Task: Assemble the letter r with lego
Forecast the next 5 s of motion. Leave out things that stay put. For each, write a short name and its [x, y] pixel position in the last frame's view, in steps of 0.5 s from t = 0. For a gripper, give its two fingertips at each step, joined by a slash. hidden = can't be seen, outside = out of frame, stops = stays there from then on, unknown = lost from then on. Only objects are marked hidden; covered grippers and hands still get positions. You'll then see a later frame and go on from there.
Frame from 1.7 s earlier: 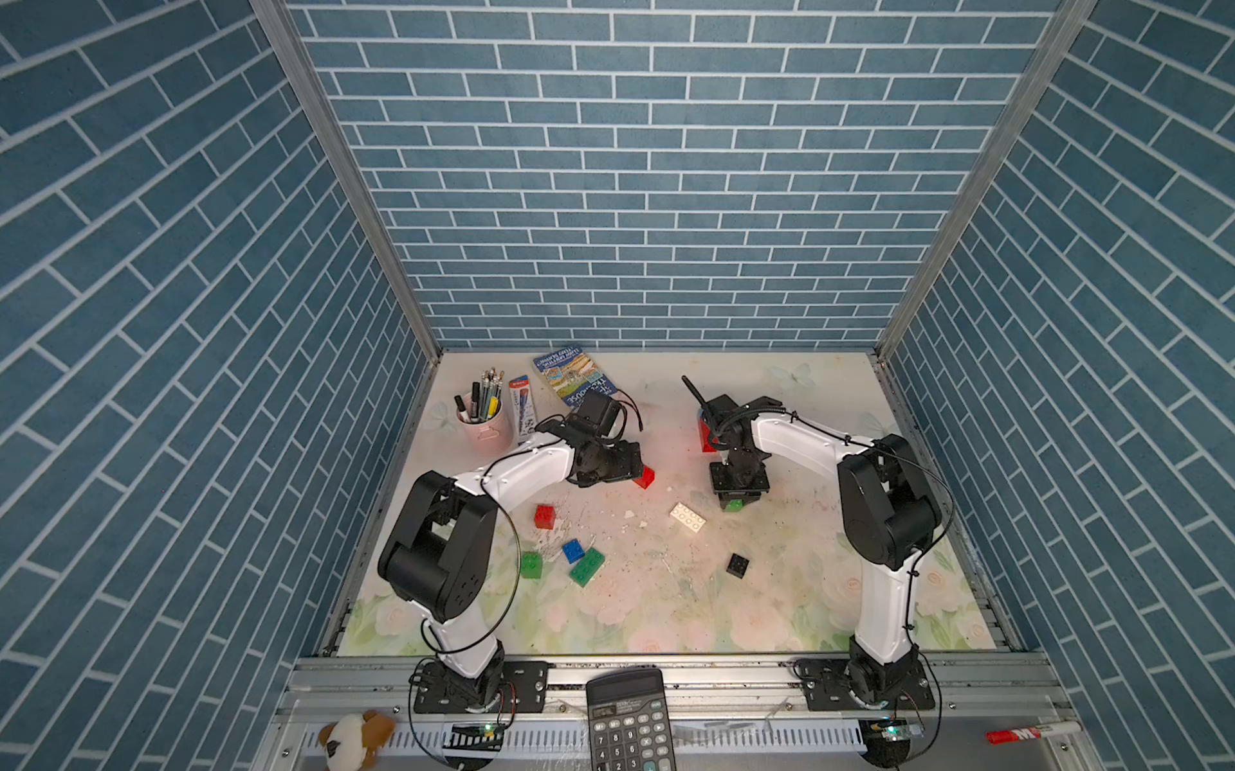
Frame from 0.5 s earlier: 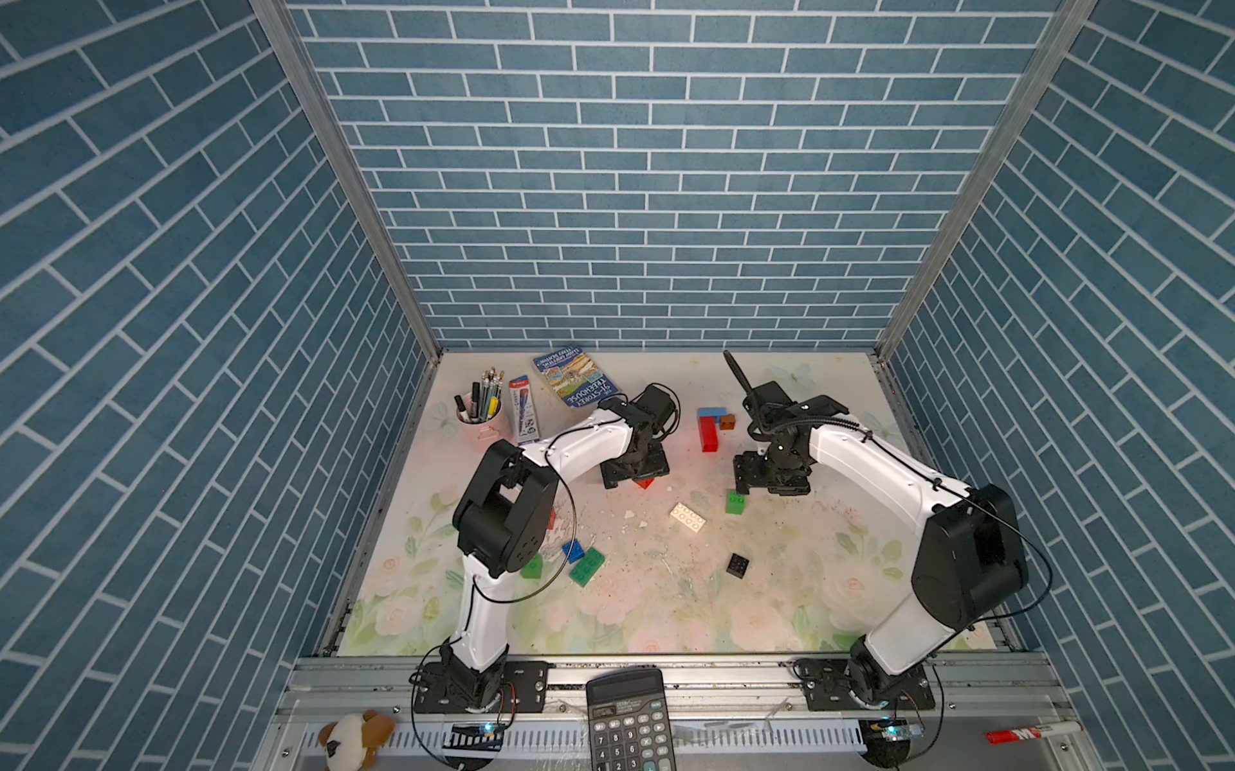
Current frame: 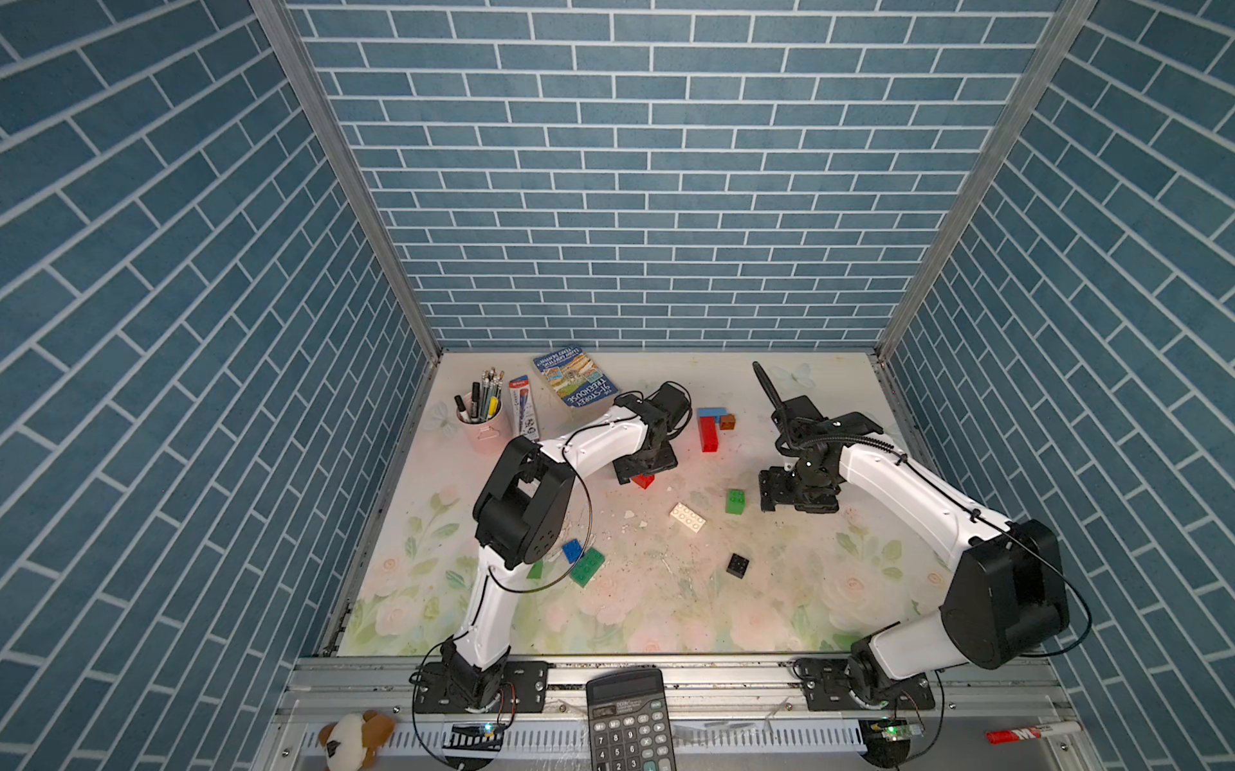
small red lego brick: [645, 476] [645, 476] hidden hidden [623, 439] [623, 439] [623, 439] [621, 446] hidden [621, 486] [617, 494]
robot's left gripper: [627, 476]/[660, 465] [630, 477]/[658, 468] [633, 478]/[653, 472] [623, 486]/[648, 480] [613, 442]/[646, 434] [606, 442]/[638, 439] [612, 440]/[637, 439] [616, 446]/[630, 445] [614, 453]/[630, 453] [608, 477]/[624, 479] [607, 508]/[624, 512]
robot's right gripper: [764, 507]/[805, 509] [769, 506]/[810, 510] [769, 505]/[809, 509] [767, 504]/[806, 508] [759, 482]/[798, 487] [749, 465]/[788, 469] [743, 452]/[781, 457] [741, 453]/[780, 458] [727, 447]/[764, 455] [712, 439]/[745, 450] [689, 452]/[722, 459]

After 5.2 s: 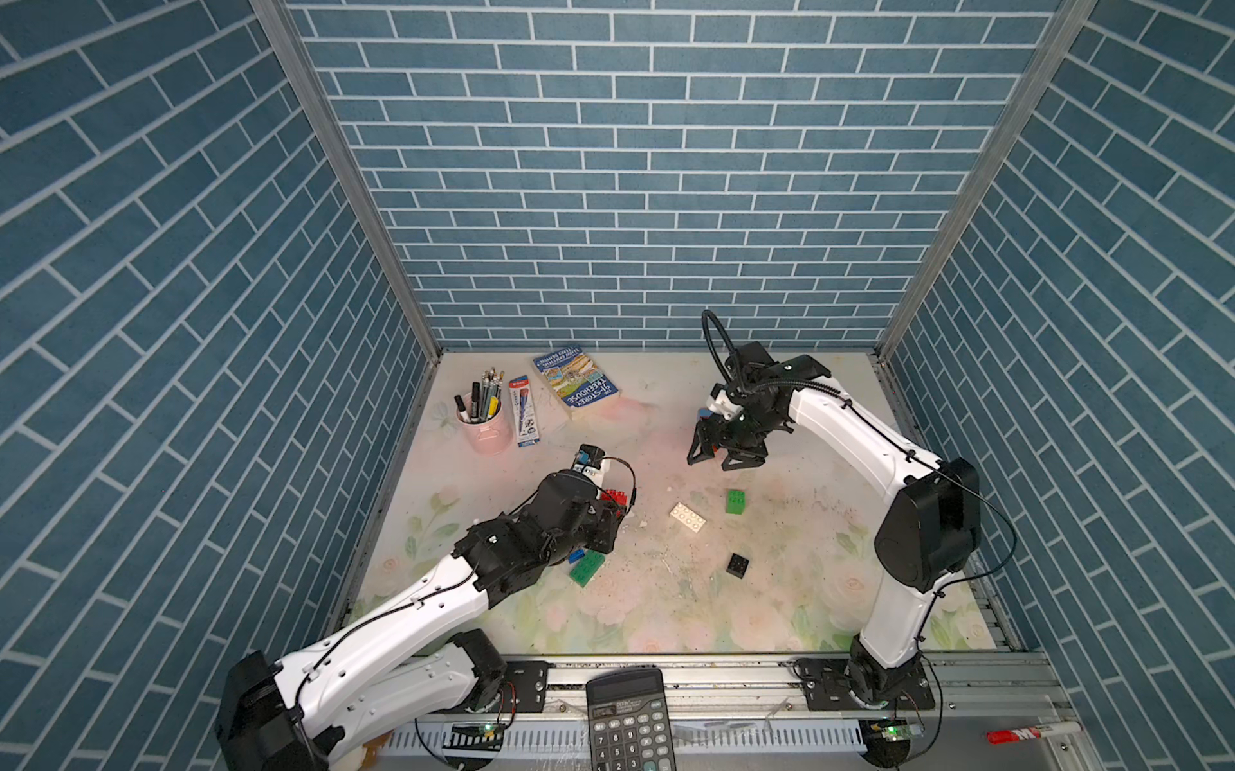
small red lego brick: [614, 499] [643, 505] [671, 486] [693, 468] [693, 464] [697, 458] [692, 457] [683, 460] stops
robot's left gripper: [609, 506]/[626, 510] [635, 509]/[651, 516] [666, 488]/[680, 498] [682, 468]/[696, 478] [682, 462]/[696, 472] [662, 454]/[702, 479] [592, 466]/[638, 479] [555, 465]/[603, 470] [540, 470]/[590, 474] [538, 471]/[587, 477] [560, 465]/[606, 473]
robot's right gripper: [690, 460]/[722, 467] [690, 468]/[715, 476] [678, 468]/[702, 479] [676, 467]/[698, 478] [681, 461]/[693, 466] [688, 453]/[701, 457] [690, 459]/[705, 459] [675, 457]/[689, 456] [667, 461]/[681, 460] [660, 470]/[688, 468] [685, 455]/[717, 456]

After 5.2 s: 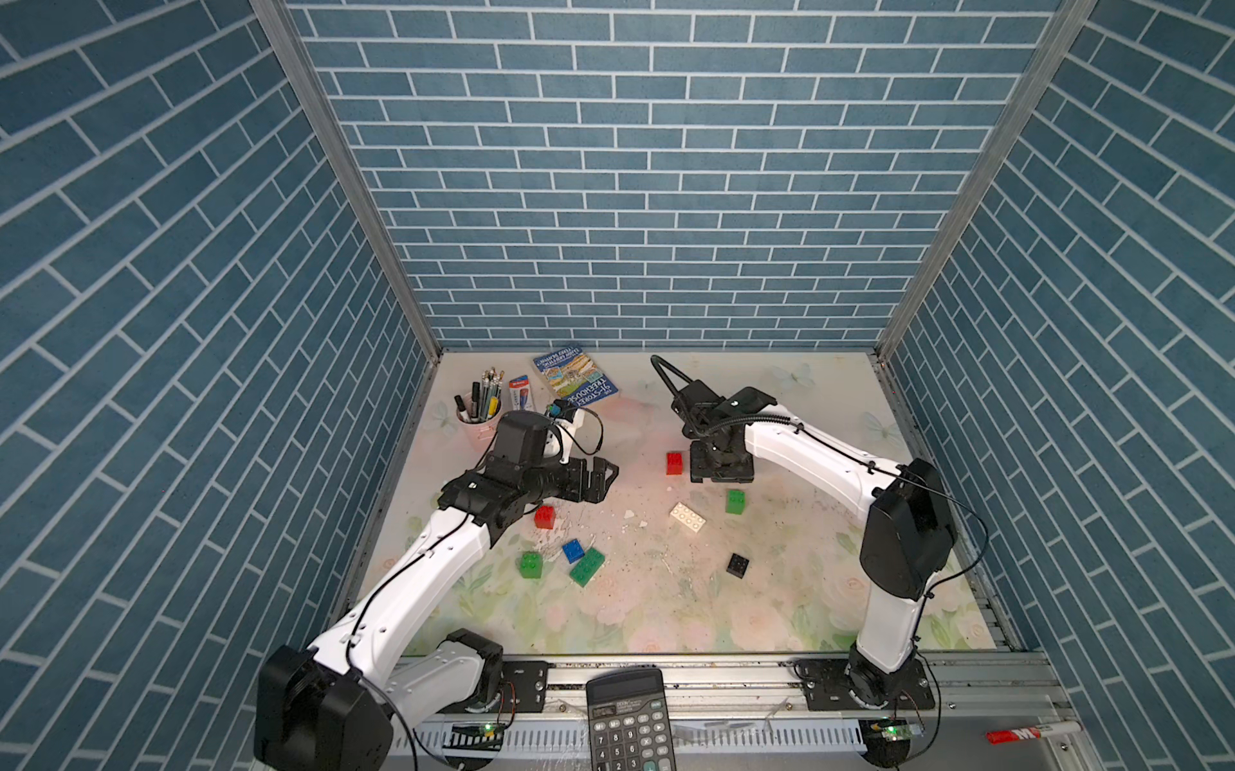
small green lego brick: [735, 501] [735, 502] [734, 502] [733, 503] [731, 502] [722, 484] [699, 441] [683, 447] stops
robot's left gripper: [574, 462]/[617, 471] [604, 459]/[644, 467] [608, 451]/[648, 458] [609, 450]/[649, 458] [607, 454]/[647, 461] [601, 459]/[641, 465] [586, 460]/[626, 462] stops
robot's right gripper: [702, 475]/[733, 475] [728, 492]/[756, 495] [720, 487]/[744, 493] [721, 494]/[744, 499] [725, 501]/[741, 503] [717, 472]/[732, 474] [690, 440]/[704, 441] [674, 446]/[689, 445] [670, 454]/[684, 453] stops

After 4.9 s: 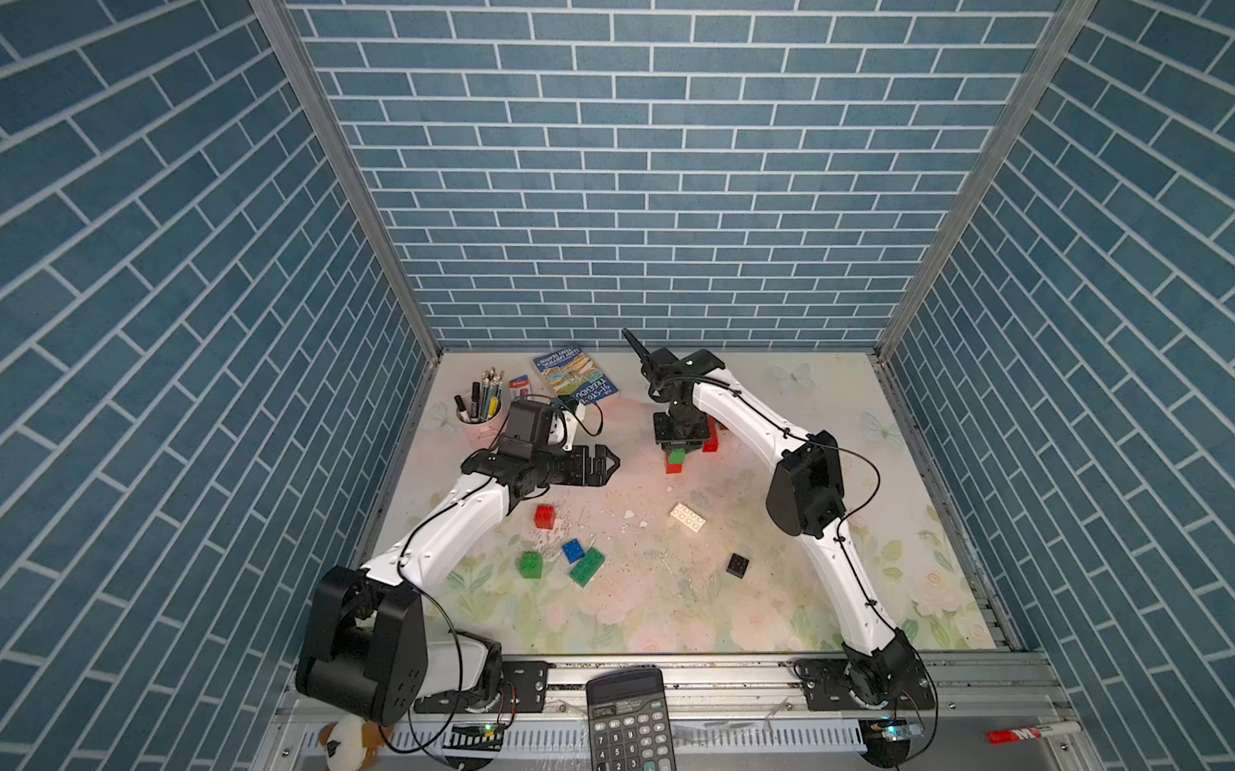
small black lego brick: [737, 565] [737, 565] [737, 565] [737, 565] [737, 565] [737, 565] [737, 565] [737, 565] [737, 565] [738, 549] [739, 530]
robot's left gripper: [579, 461]/[618, 462] [578, 461]/[618, 462] [575, 463]/[615, 464] [573, 465]/[613, 465] [572, 460]/[613, 460] [569, 455]/[611, 457] [567, 452]/[609, 454] [607, 486]/[649, 494] [609, 501]/[652, 510] [606, 503]/[649, 514] [603, 492]/[646, 502]
robot's right gripper: [667, 452]/[682, 452] [666, 453]/[680, 452] [666, 455]/[680, 454] [666, 457]/[680, 456] [665, 452]/[679, 451] [656, 445]/[682, 443] [669, 441]/[698, 439] [729, 532]/[756, 533] [724, 561]/[751, 566] [727, 564]/[744, 568] [722, 537]/[737, 539]

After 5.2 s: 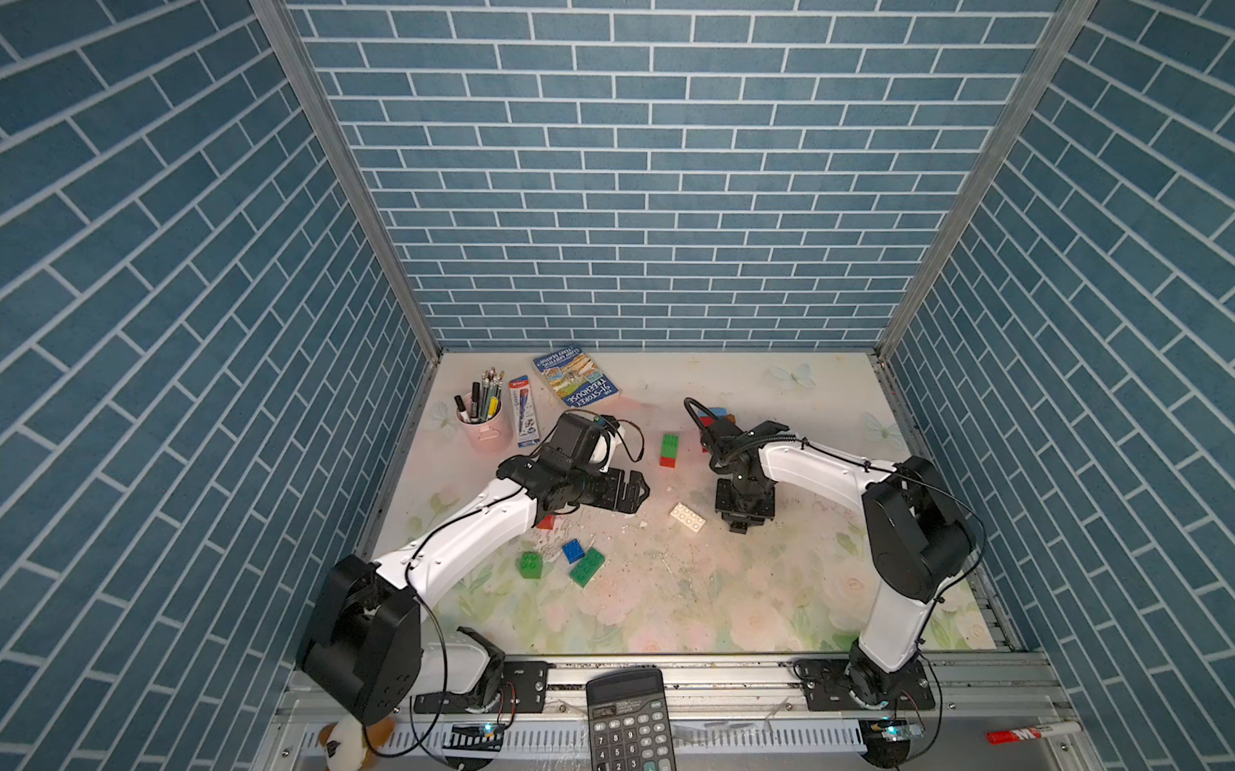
robot's left gripper: [605, 484]/[648, 492] [603, 463]/[645, 468] [598, 460]/[640, 464] [573, 476]/[618, 480] [559, 498]/[604, 505] stops
robot's right gripper: [731, 522]/[746, 524] [728, 498]/[742, 500] [722, 494]/[753, 498] [688, 498]/[727, 509] [679, 509]/[718, 524] [672, 509]/[710, 524] [670, 507]/[708, 523] [666, 504]/[704, 522] [668, 505]/[704, 527] stops

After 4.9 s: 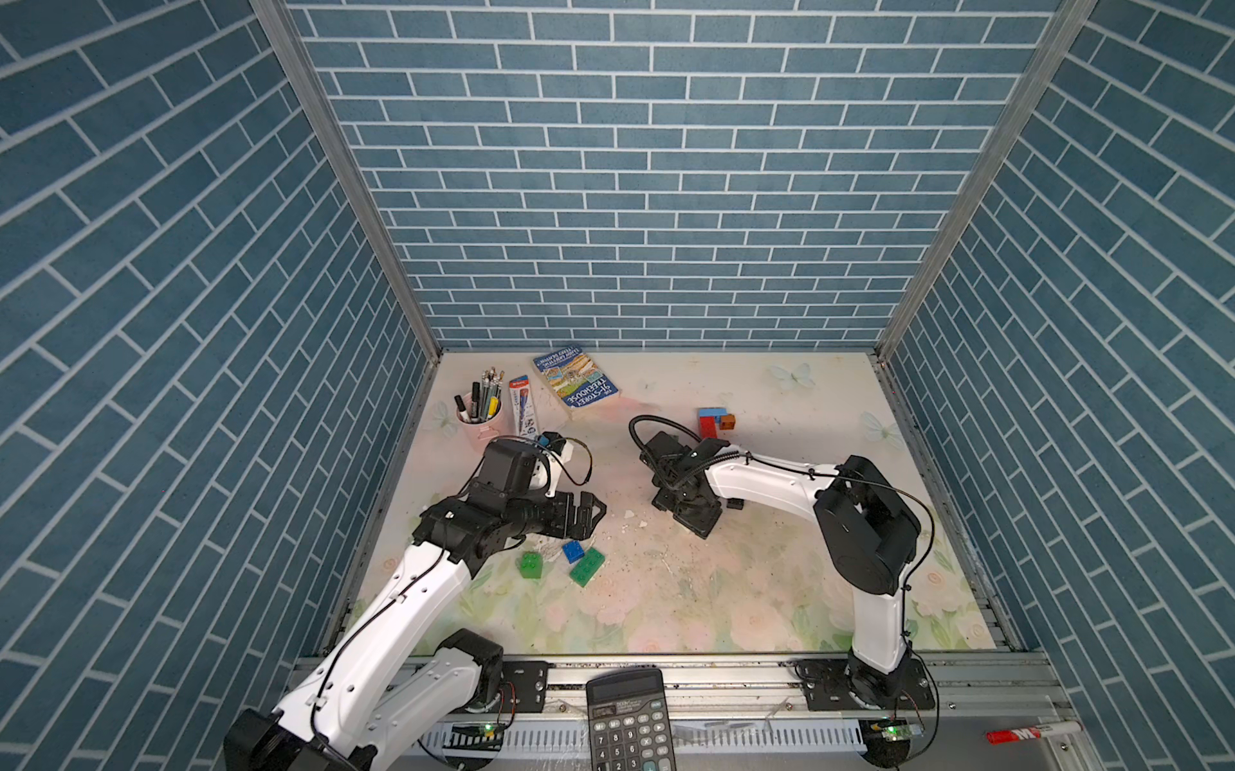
long white lego brick: hidden hidden [693, 515] [706, 515] [718, 508] [720, 491] stops
robot's left gripper: [560, 502]/[605, 510] [560, 502]/[605, 509] [563, 494]/[607, 500] [568, 486]/[612, 491] [574, 468]/[618, 473] [577, 454]/[621, 461] stops
robot's right gripper: [667, 508]/[697, 529] [671, 513]/[698, 529] [679, 513]/[708, 523] [691, 518]/[721, 521] [709, 505]/[740, 509] [706, 485]/[736, 491] stops

